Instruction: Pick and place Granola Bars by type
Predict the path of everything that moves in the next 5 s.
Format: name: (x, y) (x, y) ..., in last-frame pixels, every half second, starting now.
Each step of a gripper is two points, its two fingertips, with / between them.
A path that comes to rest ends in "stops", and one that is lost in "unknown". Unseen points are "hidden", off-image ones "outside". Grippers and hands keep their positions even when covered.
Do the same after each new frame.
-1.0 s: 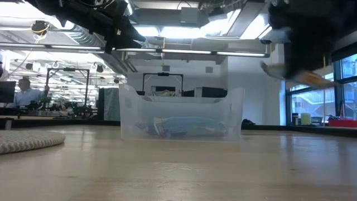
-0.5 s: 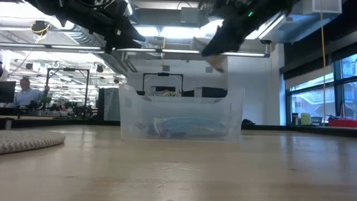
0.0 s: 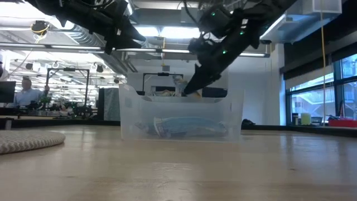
orange and white wrapped granola bar: (186, 88) (182, 90) (178, 90) (176, 89) (176, 89) (171, 94) stops
robot's left gripper: (141, 47)/(145, 40) (142, 47)/(145, 40) (142, 47)/(145, 40) (142, 47)/(145, 40) (141, 47)/(145, 40) (142, 42)/(145, 35) (115, 16)/(114, 7) (103, 36)/(105, 28) (104, 46)/(104, 39) (101, 61)/(102, 55) (101, 68)/(102, 62)
robot's right gripper: (186, 90)/(187, 91) (183, 101)/(183, 100) (176, 92)/(175, 90) (175, 92)/(174, 90) (176, 92)/(175, 90) (178, 93)/(178, 89) (214, 54)/(214, 60) (259, 41)/(256, 50) (277, 38)/(272, 49) (285, 32)/(279, 44) (287, 36)/(282, 48)

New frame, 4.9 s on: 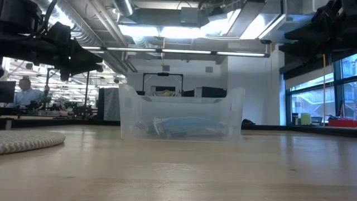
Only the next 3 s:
robot's right gripper: (287, 35)/(282, 47) (285, 35)/(280, 46) (279, 43)/(275, 53) (276, 54)/(274, 62) stops

